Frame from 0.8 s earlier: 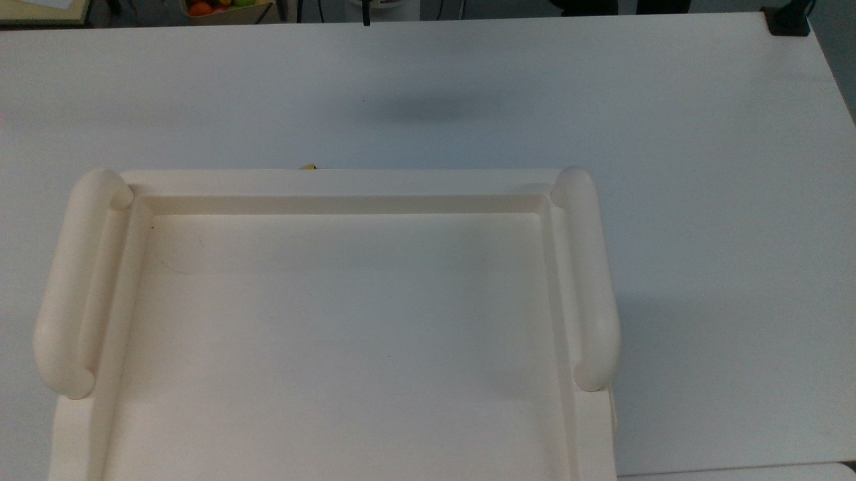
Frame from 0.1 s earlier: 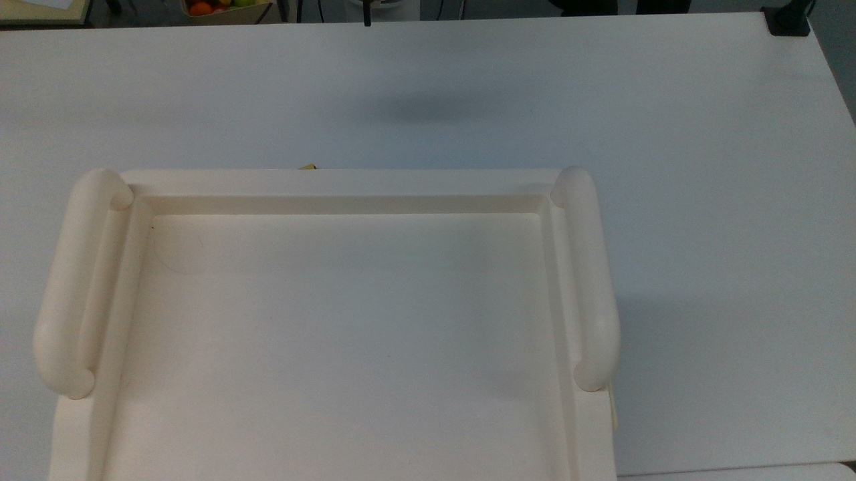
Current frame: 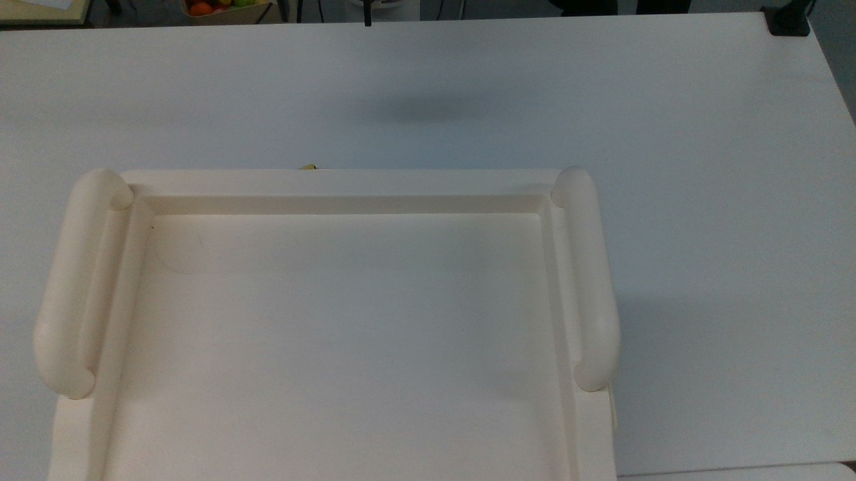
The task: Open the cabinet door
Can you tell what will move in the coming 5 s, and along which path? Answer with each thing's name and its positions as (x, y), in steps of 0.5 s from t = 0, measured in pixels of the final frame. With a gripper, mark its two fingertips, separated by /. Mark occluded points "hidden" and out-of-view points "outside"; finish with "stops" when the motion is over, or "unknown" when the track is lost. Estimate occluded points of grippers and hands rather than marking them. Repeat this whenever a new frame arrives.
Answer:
gripper: (293, 20)/(368, 23) (297, 18)/(372, 21) (305, 12)/(387, 12) (378, 75)/(469, 74) (402, 177)/(498, 174) (429, 216)/(522, 210) (461, 226)/(514, 223) (478, 219)/(494, 219) (478, 210)/(491, 209) (474, 194)/(488, 193) (433, 161)/(474, 163)

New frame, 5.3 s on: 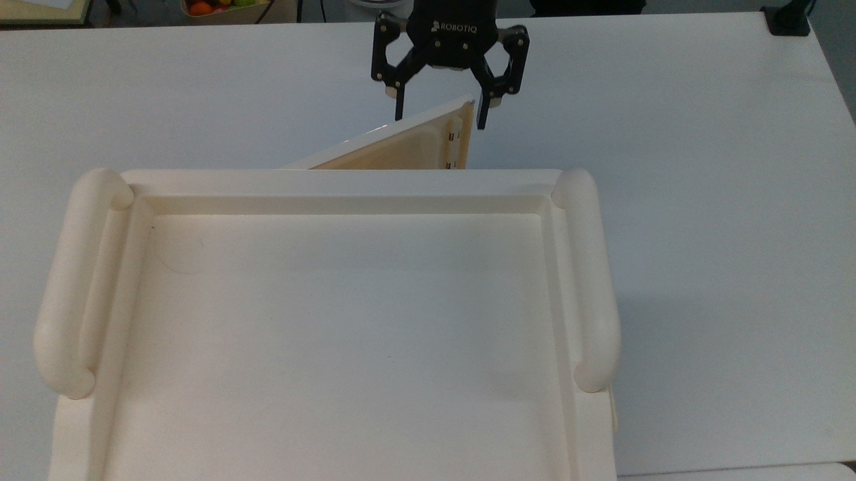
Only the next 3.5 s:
cream cabinet door: (341, 196) (325, 178) (314, 168) (305, 161) (288, 152) (260, 142) (228, 138) (213, 139)
gripper: (405, 118)/(478, 125) outside (402, 29)/(504, 26) (419, 114)/(511, 110) (398, 111)/(480, 110) (335, 91)/(412, 98) (315, 96)/(389, 102) (311, 66)/(385, 71)

